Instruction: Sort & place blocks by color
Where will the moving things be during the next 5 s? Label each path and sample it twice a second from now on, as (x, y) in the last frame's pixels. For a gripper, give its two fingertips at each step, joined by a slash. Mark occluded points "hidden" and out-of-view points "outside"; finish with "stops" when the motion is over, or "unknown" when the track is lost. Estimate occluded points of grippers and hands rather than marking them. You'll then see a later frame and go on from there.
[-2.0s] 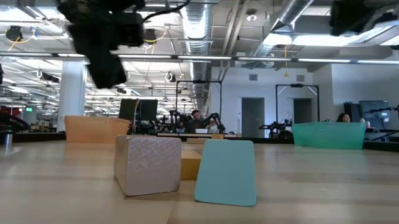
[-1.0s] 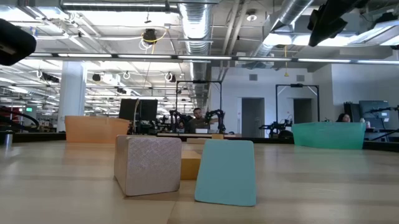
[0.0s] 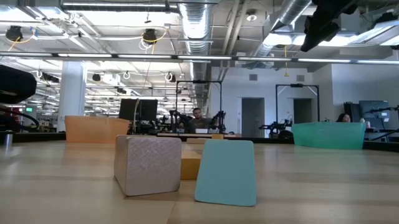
small pink block: hidden hidden (143, 58) (125, 96) (112, 110) hidden hidden hidden hidden hidden hidden
robot's left gripper: outside outside (144, 67)/(145, 66) (119, 100)/(121, 100) (105, 112)/(109, 113) (108, 108)/(119, 108) (163, 105)/(170, 103) (194, 119)/(192, 120) (194, 135)/(190, 137) (192, 145)/(188, 146) (192, 145)/(190, 145)
robot's right gripper: (311, 33)/(304, 51) (310, 33)/(303, 52) (297, 32)/(290, 49) (277, 38)/(275, 52) (262, 40)/(264, 53) (261, 43)/(265, 55) (271, 43)/(274, 57) (276, 36)/(278, 54) (285, 27)/(285, 48) (286, 29)/(288, 49) (287, 29)/(288, 49)

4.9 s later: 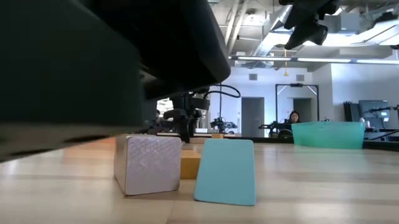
flat pink plank: (204, 142) (204, 123) (145, 106) hidden hidden hidden hidden hidden hidden hidden hidden
robot's left gripper: (192, 145)/(189, 145) (183, 122)/(182, 121) (125, 101)/(128, 100) (92, 110)/(99, 109) (92, 120)/(100, 119) (96, 120)/(110, 118) (126, 94)/(137, 89) (154, 78)/(161, 70) (154, 76)/(161, 69) (152, 79)/(159, 73) (151, 79)/(158, 73)
robot's right gripper: (287, 29)/(288, 49) (288, 28)/(288, 49) (288, 28)/(287, 49) (286, 29)/(284, 48) (286, 29)/(284, 48) (287, 29)/(284, 48) (286, 30)/(284, 49) (230, 50)/(235, 62) (215, 114)/(221, 116) (210, 130)/(214, 131) (215, 140)/(220, 141)

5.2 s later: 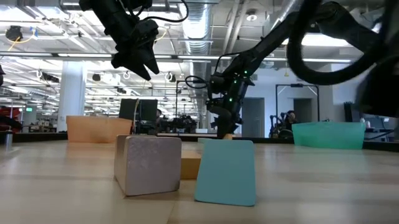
small yellow block: (228, 139) (288, 110) (349, 81) (397, 58) hidden hidden hidden hidden hidden hidden hidden
pink rectangular block: (148, 166) (148, 166) (148, 166) (148, 166) (148, 166) (148, 166) (148, 166) (148, 166) (148, 166) (111, 161) (88, 170)
robot's left gripper: (150, 80)/(157, 74) (149, 80)/(156, 75) (161, 73)/(168, 66) (168, 67)/(176, 58) (169, 66)/(177, 57) (158, 74)/(163, 66) (150, 61)/(146, 48) (133, 71)/(95, 60) (171, 110)/(125, 117) (202, 154)/(155, 160) (204, 153)/(157, 158)
robot's right gripper: (221, 141)/(225, 142) (227, 113)/(230, 115) (286, 56)/(288, 65) outside outside outside outside (364, 35)/(363, 66) (370, 30)/(368, 63) (367, 24)/(366, 59) (391, 16)/(383, 56)

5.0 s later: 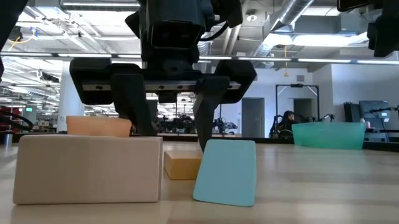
robot's left gripper: (204, 153)/(157, 158) (181, 122)/(142, 122) (176, 93)/(140, 76) (167, 22)/outside (198, 57)/(220, 14) outside outside outside outside outside outside
robot's right gripper: (391, 16)/(383, 56) (387, 18)/(378, 57) outside/(381, 54) outside/(372, 48) (391, 4)/(364, 48) outside outside/(385, 56) outside/(379, 57) outside/(382, 57) outside/(363, 60) outside/(370, 56)

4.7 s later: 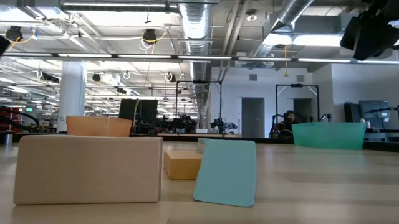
light blue block: hidden hidden hidden hidden (160, 1) hidden hidden hidden hidden (272, 72) (303, 104)
robot's left gripper: outside outside outside outside outside outside outside outside outside (147, 25)/(157, 12) (145, 27)/(156, 14)
robot's right gripper: (398, 14)/(362, 59) outside/(368, 56) (385, 17)/(354, 59) (385, 17)/(354, 59) outside outside outside outside outside (294, 89)/(296, 90) (322, 118)/(324, 117)

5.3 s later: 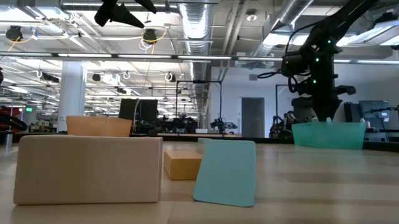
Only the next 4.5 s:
robot's left gripper: (144, 27)/(156, 14) (143, 30)/(154, 18) (140, 33)/(151, 21) (158, 35)/(166, 19) (146, 76)/(151, 61) (151, 74)/(123, 55) (198, 94)/(156, 84) (175, 59)/(116, 22) (120, 62)/outside (200, 62)/outside
robot's right gripper: (324, 125)/(328, 123) (317, 124)/(330, 121) (295, 87)/(307, 94) (378, 63)/(391, 78) (346, 49)/(352, 68) (320, 33)/(319, 57) (383, 24)/(368, 54) outside outside/(396, 61) outside

